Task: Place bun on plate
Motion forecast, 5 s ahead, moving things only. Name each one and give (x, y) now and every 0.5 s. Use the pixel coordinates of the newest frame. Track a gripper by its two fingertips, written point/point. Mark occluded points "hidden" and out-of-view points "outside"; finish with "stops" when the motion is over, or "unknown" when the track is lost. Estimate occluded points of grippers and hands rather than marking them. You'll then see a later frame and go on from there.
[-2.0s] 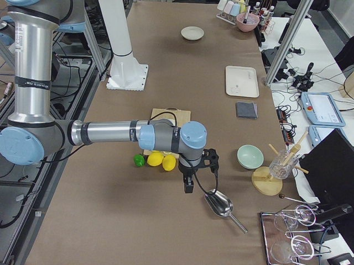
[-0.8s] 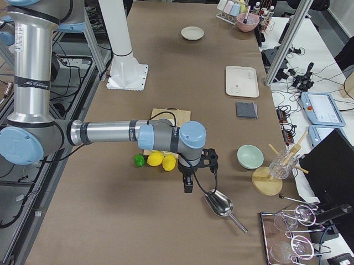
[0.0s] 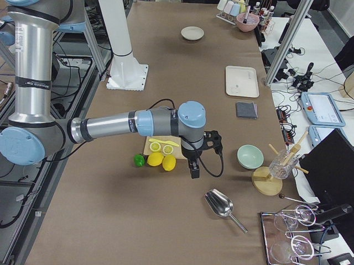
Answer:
cream round plate: (192, 33) (192, 33) (192, 33) (192, 33) (192, 33) (192, 33) (192, 33) (192, 34) (192, 34) (195, 35) (201, 37)
robot's left gripper: outside outside outside outside (205, 8)/(204, 12) (200, 23)/(200, 27) (196, 25)/(196, 28) (194, 27)/(193, 30) (192, 30)/(192, 31) (193, 30)/(193, 30) (200, 33)/(200, 33)
robot's right gripper: (190, 158)/(194, 176) (198, 149)/(205, 166) (202, 148)/(212, 164) (202, 145)/(211, 161) (201, 135)/(206, 150) (200, 127)/(205, 141) stops

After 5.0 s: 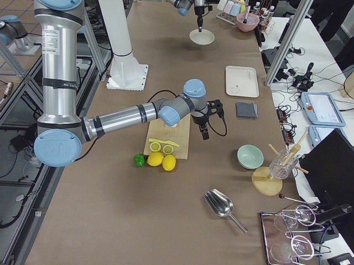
cream round plate: (202, 37) (198, 55) (191, 70) (189, 76) (188, 78) stops
robot's left gripper: (200, 34)/(200, 34) (196, 50)/(196, 50) (188, 66)/(188, 66) (186, 71)/(186, 71) (186, 69)/(187, 70) (194, 55)/(196, 57) (206, 34)/(207, 36) (211, 13)/(211, 17) (211, 7)/(209, 12) stops
robot's right gripper: (202, 124)/(206, 139) (202, 124)/(206, 138) (202, 124)/(206, 138) (202, 123)/(206, 137) (201, 122)/(205, 136) (198, 116)/(201, 130) (192, 109)/(193, 123) (184, 110)/(184, 122) (176, 115)/(175, 126) (172, 120)/(171, 130) (170, 125)/(170, 129)

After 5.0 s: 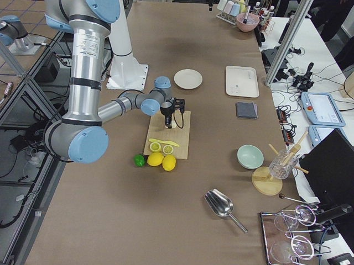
pale bun: (171, 124) (176, 111) (182, 95) (188, 76) stops
robot's left gripper: (211, 7)/(210, 11) (211, 7)/(210, 11) (208, 6)/(207, 11) (208, 5)/(206, 9) (207, 5)/(206, 10) (207, 5)/(206, 9) outside outside stops
robot's right gripper: (170, 124)/(170, 128) (174, 115)/(174, 118) (182, 93)/(182, 96) (189, 76)/(188, 79) (188, 71)/(187, 78) (189, 68)/(188, 77) (197, 70)/(196, 78) (205, 80)/(206, 90) (212, 105)/(216, 118) (201, 144)/(208, 159) (175, 165)/(178, 184)

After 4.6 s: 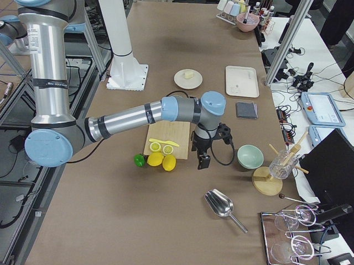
robot's right gripper: (194, 151)/(200, 167) (173, 167)/(175, 186) (172, 170)/(173, 190) (177, 174)/(180, 194) (180, 174)/(183, 194) (178, 175)/(181, 195) stops

